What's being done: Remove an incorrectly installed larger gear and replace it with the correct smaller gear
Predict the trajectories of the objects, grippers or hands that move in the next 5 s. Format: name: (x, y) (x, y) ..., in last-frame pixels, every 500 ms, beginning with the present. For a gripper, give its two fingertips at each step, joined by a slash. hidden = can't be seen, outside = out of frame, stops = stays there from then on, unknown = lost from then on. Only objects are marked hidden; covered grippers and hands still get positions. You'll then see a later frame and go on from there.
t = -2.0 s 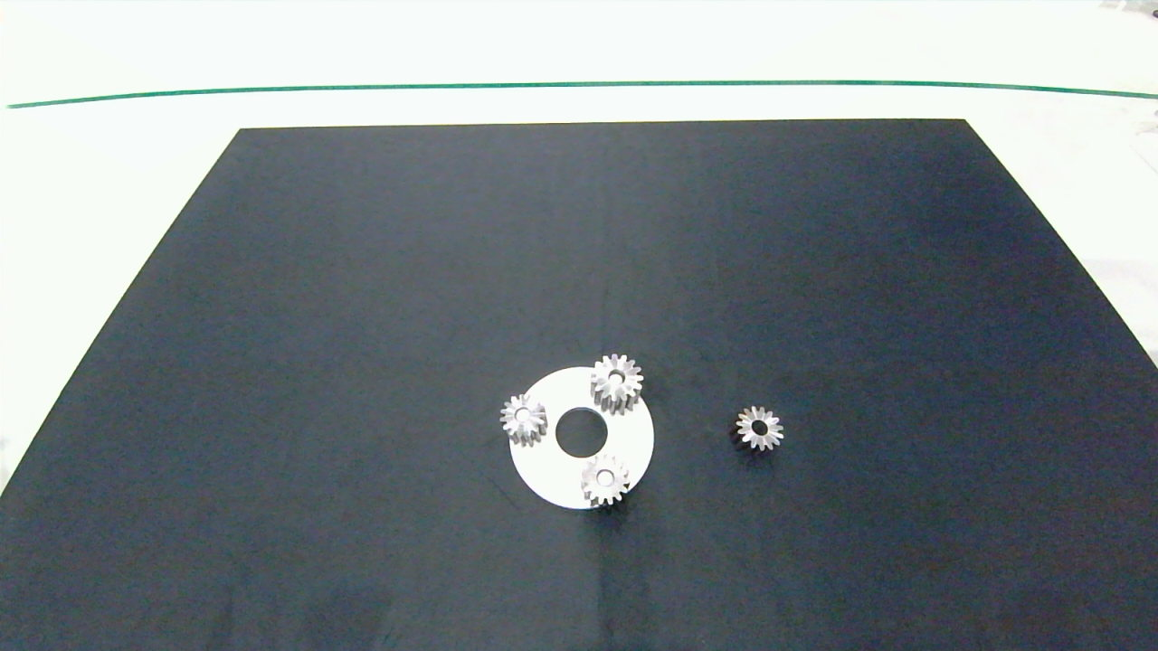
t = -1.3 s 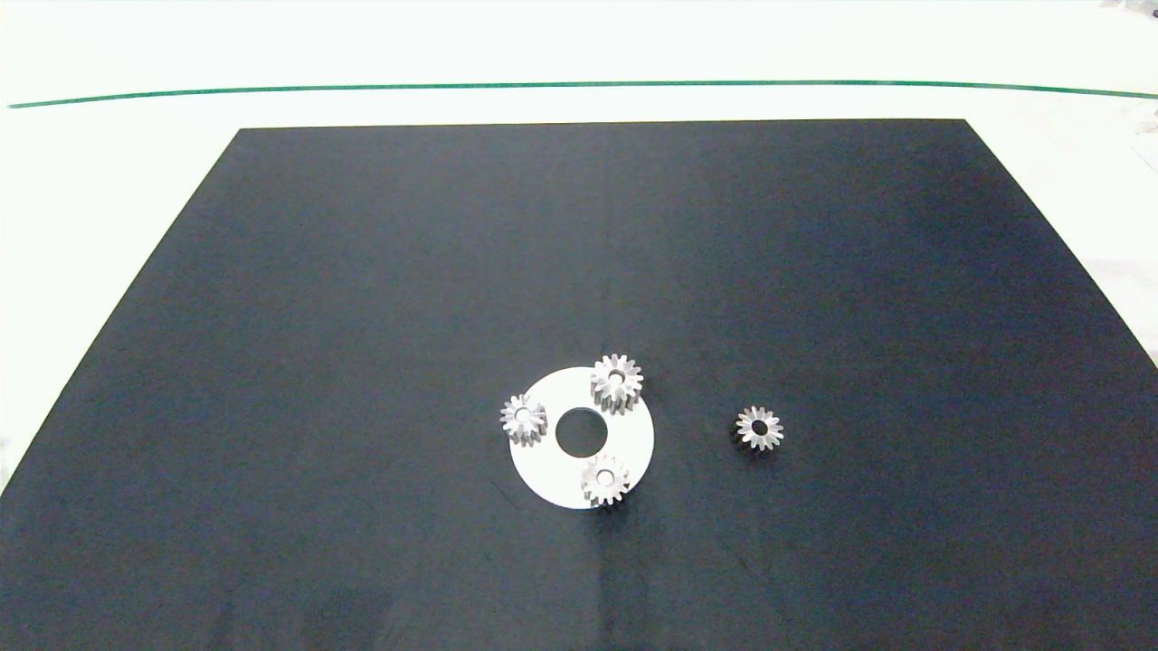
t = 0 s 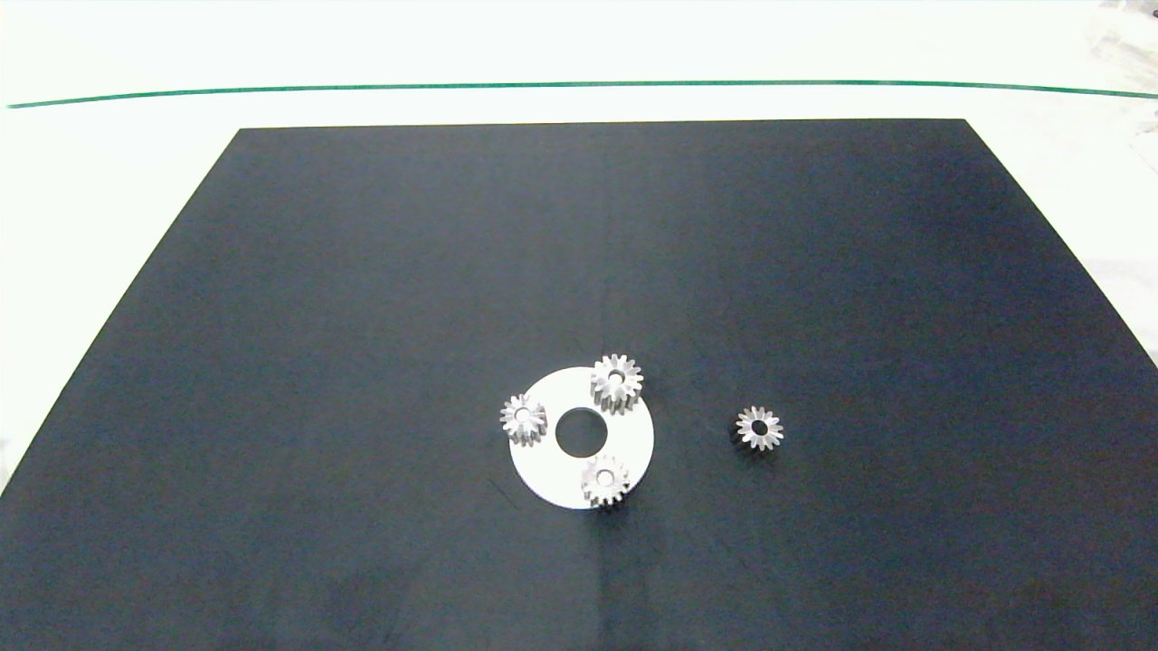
robot's right gripper: outside outside outside (865, 358)/(932, 277) (701, 383)/(766, 304) (655, 403)/(711, 321) (632, 441)/(682, 359) (631, 437)/(686, 357) (616, 401)/(678, 327) (589, 411)/(653, 337) (581, 415)/(644, 343)

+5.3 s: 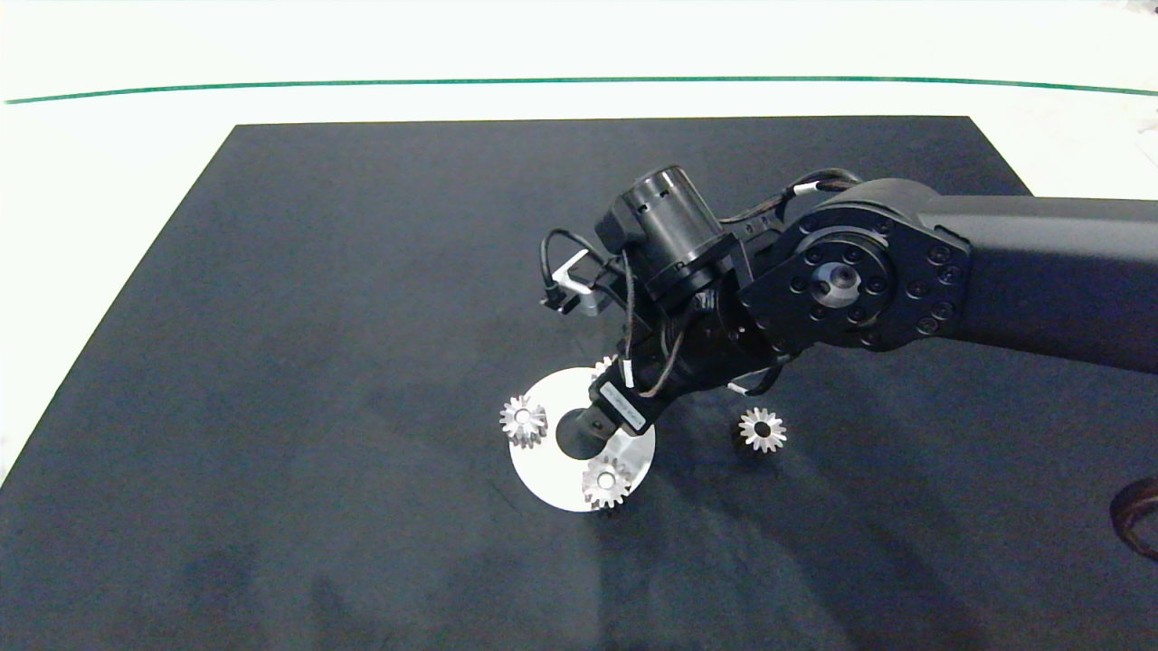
robot's right gripper: (581, 410)/(644, 342) (584, 405)/(638, 348) (584, 399)/(630, 352) (589, 397)/(624, 361) (595, 392)/(619, 366) (597, 394)/(618, 371) (593, 388)/(615, 364) (596, 395)/(618, 371) (599, 400)/(620, 376) (601, 406)/(623, 382) (606, 410)/(627, 386)

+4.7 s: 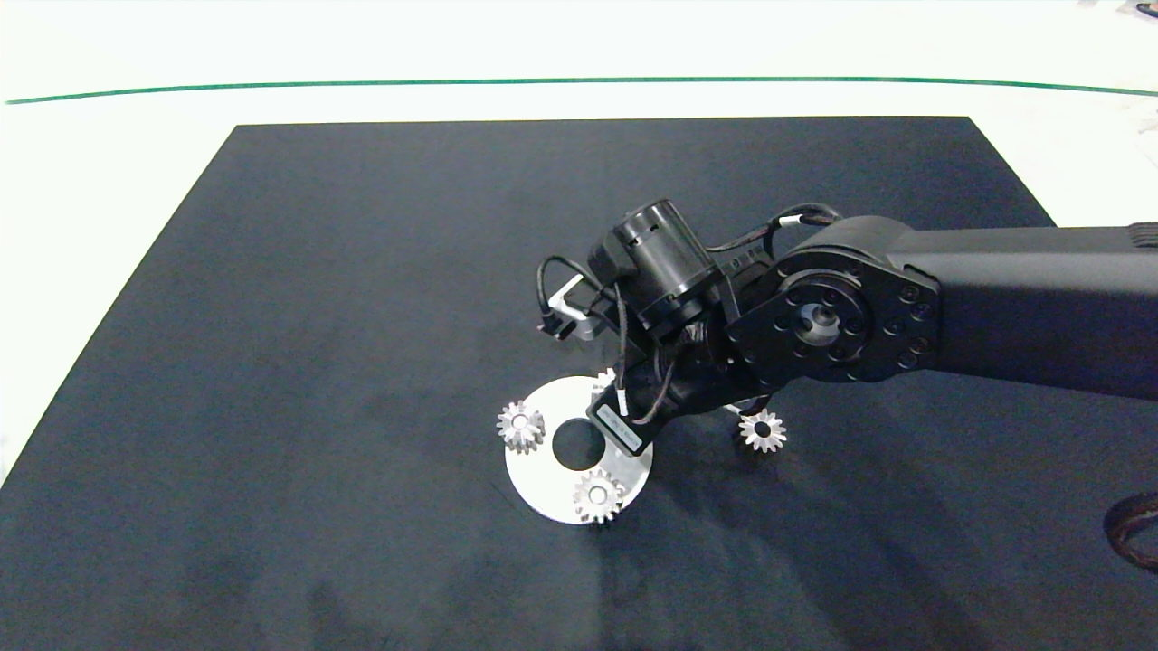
larger silver gear: (619, 394) (619, 394) (619, 387) (619, 379) (619, 353) (680, 319) hidden (693, 336) stops
robot's right gripper: (604, 409)/(625, 385) (609, 408)/(626, 387) (612, 401)/(626, 385) (609, 388)/(624, 373) (611, 360)/(627, 345) (671, 322)/(688, 311) (651, 356)/(721, 310) (663, 358)/(736, 306) (708, 441)/(780, 372) (717, 436)/(780, 380) (729, 438)/(785, 399)

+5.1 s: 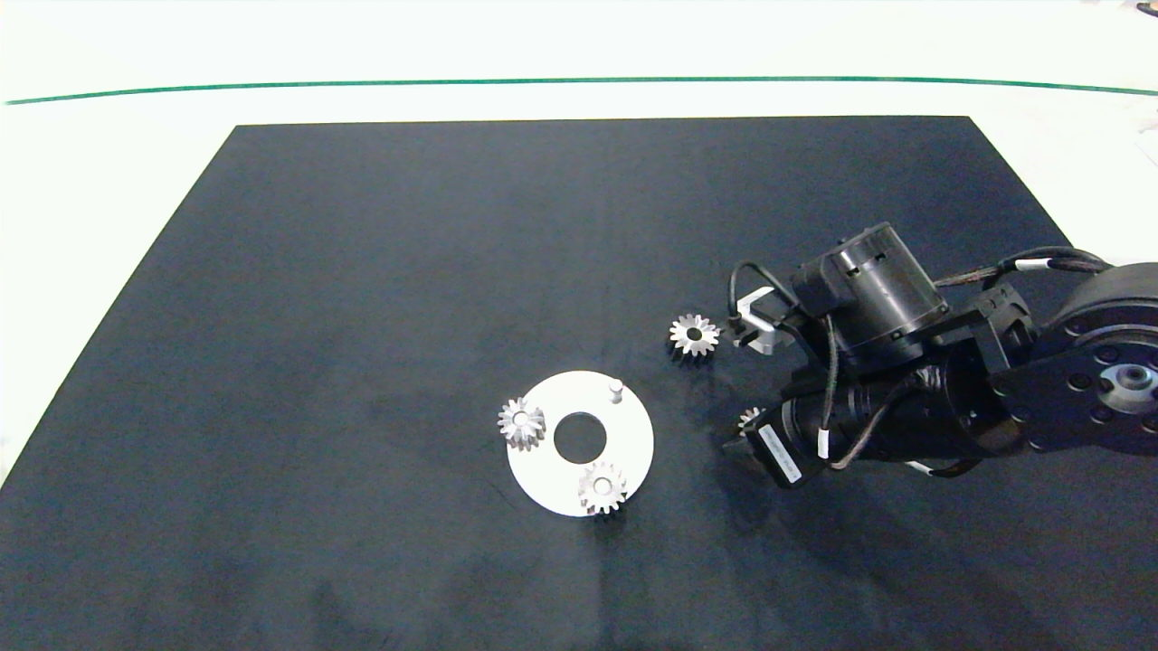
smaller silver gear: (760, 430) (760, 430) (760, 430) (751, 422) (733, 405) hidden hidden hidden hidden hidden hidden
robot's right gripper: (732, 439)/(784, 403) (739, 437)/(780, 409) (745, 434)/(772, 415) (744, 438)/(764, 424) (706, 388)/(727, 371) (664, 355)/(684, 337) (626, 361)/(646, 344) (604, 375)/(623, 357) (605, 383)/(623, 365) (605, 383)/(623, 365) (578, 410)/(649, 344)

